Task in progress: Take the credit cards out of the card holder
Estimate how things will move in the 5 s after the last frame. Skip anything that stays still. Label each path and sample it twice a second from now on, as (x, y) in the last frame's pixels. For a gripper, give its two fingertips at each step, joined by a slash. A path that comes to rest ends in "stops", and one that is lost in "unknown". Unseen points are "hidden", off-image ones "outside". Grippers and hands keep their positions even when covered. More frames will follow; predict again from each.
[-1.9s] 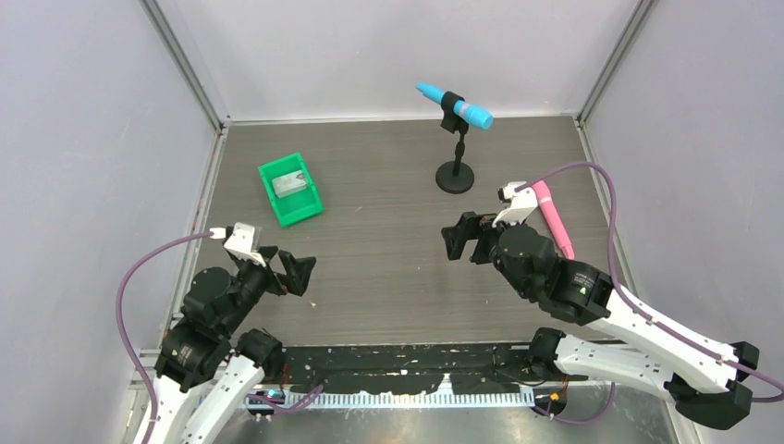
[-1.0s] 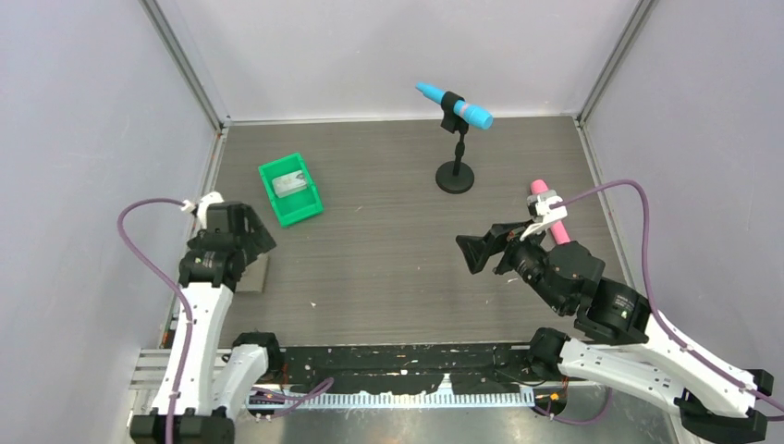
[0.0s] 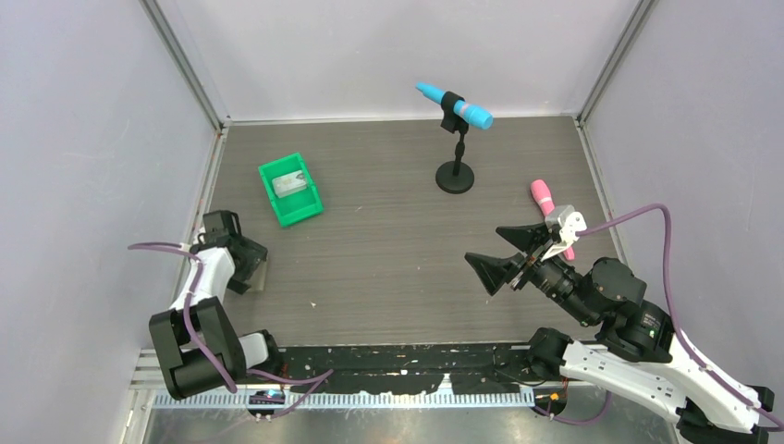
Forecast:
grey card holder: (251, 272) (269, 257) (279, 266) (284, 266) (313, 271) (321, 272) (324, 272) (326, 271) (329, 272) (336, 273) (344, 273)
robot's left gripper: (250, 284)/(263, 260) (269, 271)/(274, 259) (264, 280)/(272, 264) (266, 273)/(275, 260) (295, 278)/(304, 266) (311, 293)/(322, 282) (302, 290)/(316, 280) (302, 286)/(316, 276) (306, 288)/(320, 279) (310, 290)/(323, 281) (321, 279)/(337, 271)
robot's right gripper: (465, 252)/(494, 227) (467, 245)/(499, 222) (469, 242)/(502, 221) (472, 243)/(505, 221) (465, 242)/(499, 224) (440, 253)/(468, 243) (376, 261)/(393, 254) (344, 259)/(358, 256) (334, 270)/(346, 267) (341, 272)/(341, 272) (357, 273)/(358, 273)

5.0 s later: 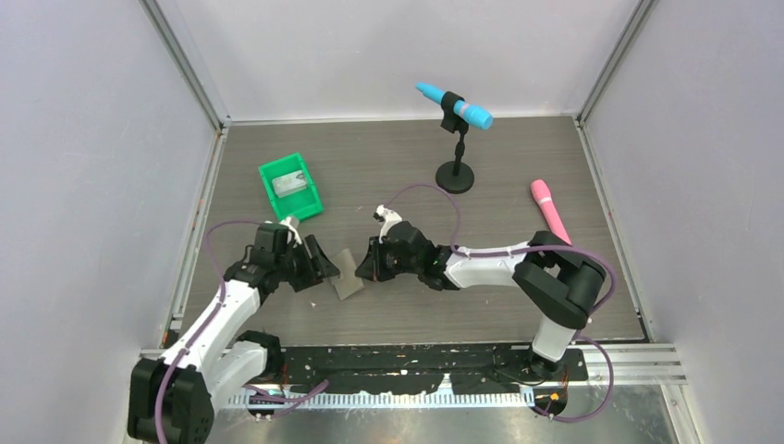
grey card holder: (344, 274) (351, 277) (358, 281) (359, 280) (361, 281) (364, 282) (378, 280) (383, 279) (382, 277) stops
robot's left gripper: (322, 279)/(338, 271) (343, 283)/(353, 279) (345, 279)/(347, 278) (346, 274)/(358, 272) (351, 284)/(362, 281) (354, 282)/(355, 282) (357, 281)/(357, 281) (362, 276)/(363, 276) (362, 276)/(363, 276) (348, 286)/(349, 286) (342, 291)/(343, 291)
robot's right gripper: (358, 273)/(358, 273) (366, 273)/(367, 273) (371, 279)/(372, 279) (371, 279)/(372, 279) (373, 281)/(374, 281) (377, 282)/(378, 281) (394, 277)/(403, 275) (383, 277)/(402, 268) (381, 279)/(400, 270) (395, 266)/(410, 262) (412, 268)/(427, 264)

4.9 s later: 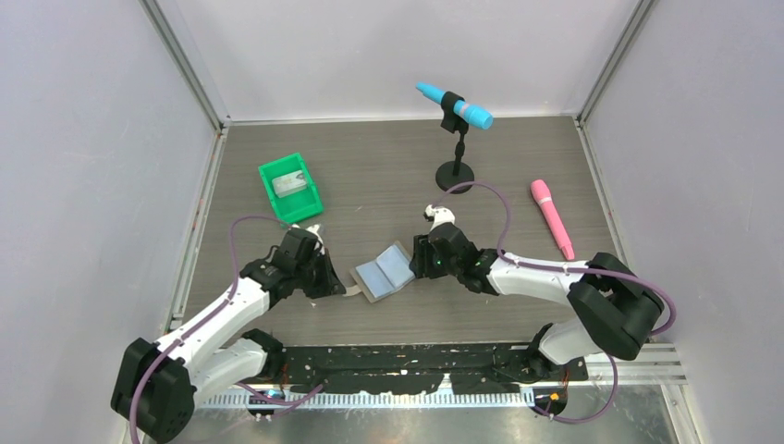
robot's left gripper: (343, 290)/(344, 290) (351, 285)/(352, 285) (362, 279)/(362, 279) (365, 277)/(366, 276) (356, 283)/(357, 282) (361, 276)/(361, 276) (351, 284)/(352, 284) (336, 297)/(337, 296) (341, 293)/(342, 293) (339, 290)/(345, 288) (347, 284)/(356, 281)
robot's right gripper: (411, 266)/(425, 263) (414, 273)/(430, 270) (400, 261)/(416, 255) (384, 274)/(402, 266) (390, 275)/(399, 272) (381, 276)/(399, 269) (389, 275)/(394, 273) (390, 277)/(397, 274) (374, 284)/(384, 280) (378, 281)/(387, 278) (387, 275)/(398, 271)

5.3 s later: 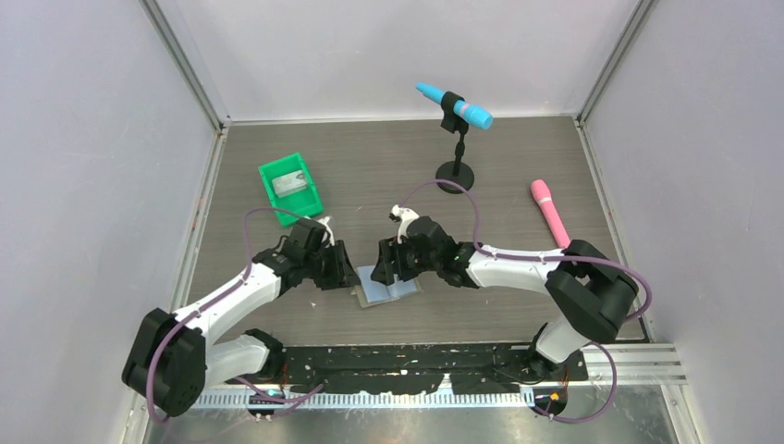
robot's right gripper: (373, 276)/(390, 270) (370, 283)/(389, 275) (382, 279)/(395, 272) (381, 276)/(397, 268) (381, 279)/(399, 271) (380, 285)/(399, 275) (378, 288)/(398, 277) (381, 287)/(399, 278) (386, 281)/(402, 273) (388, 278)/(405, 270) (404, 276)/(417, 270)

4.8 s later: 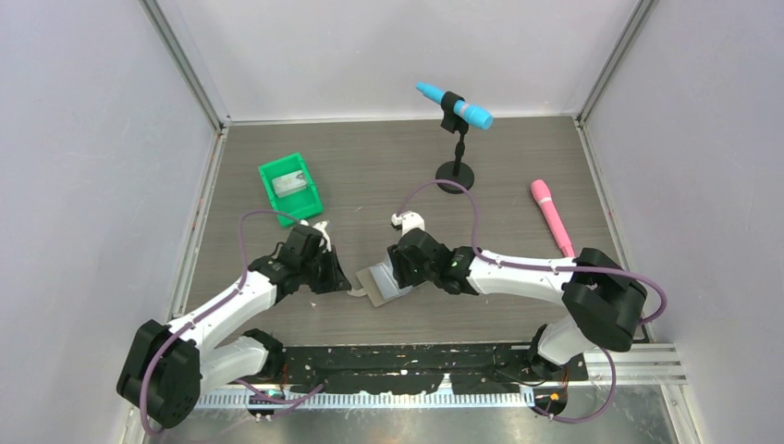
white credit card: (394, 275) (392, 277) (393, 277) (393, 278) (393, 278) (391, 279) (390, 280) (378, 275) (375, 271) (381, 284) (388, 291)
robot's left gripper: (349, 286)/(349, 286) (339, 274)/(346, 273) (355, 255)/(365, 253) (377, 264)/(384, 262) (371, 276)/(378, 274) (377, 277)/(385, 274) (383, 277)/(387, 275) (375, 272)/(375, 272) (363, 270)/(364, 270) (374, 281)/(375, 281) (380, 283)/(381, 283)
robot's right gripper: (396, 274)/(411, 267) (404, 281)/(415, 276) (403, 268)/(412, 265) (398, 271)/(406, 269) (395, 270)/(402, 268) (396, 271)/(402, 270) (397, 272)/(404, 271) (402, 272)/(408, 271) (410, 264)/(418, 260) (397, 266)/(402, 256) (394, 274)/(396, 269)

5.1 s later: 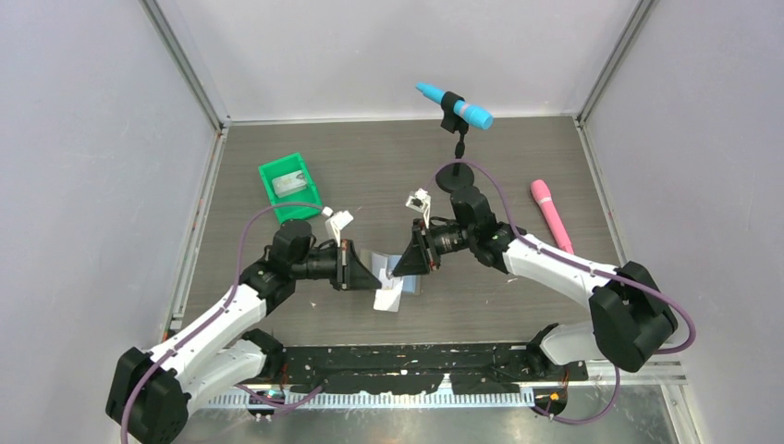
white credit card: (388, 291) (383, 281) (382, 248) (384, 236) (361, 219) (320, 193) (287, 182) stops
robot's left gripper: (381, 283)/(381, 283) (367, 266)/(377, 267) (363, 252)/(372, 251) (373, 245)/(375, 244) (369, 239)/(369, 239) (318, 200)/(318, 199) (280, 179)/(281, 179) (277, 171)/(278, 171) (283, 171)/(283, 171) stops
robot's right gripper: (394, 273)/(394, 270) (393, 262)/(393, 262) (396, 235)/(396, 235) (402, 226)/(402, 226) (404, 227)/(406, 228) (413, 235)/(427, 230) (419, 245)/(438, 238) (417, 238)/(438, 231) stops

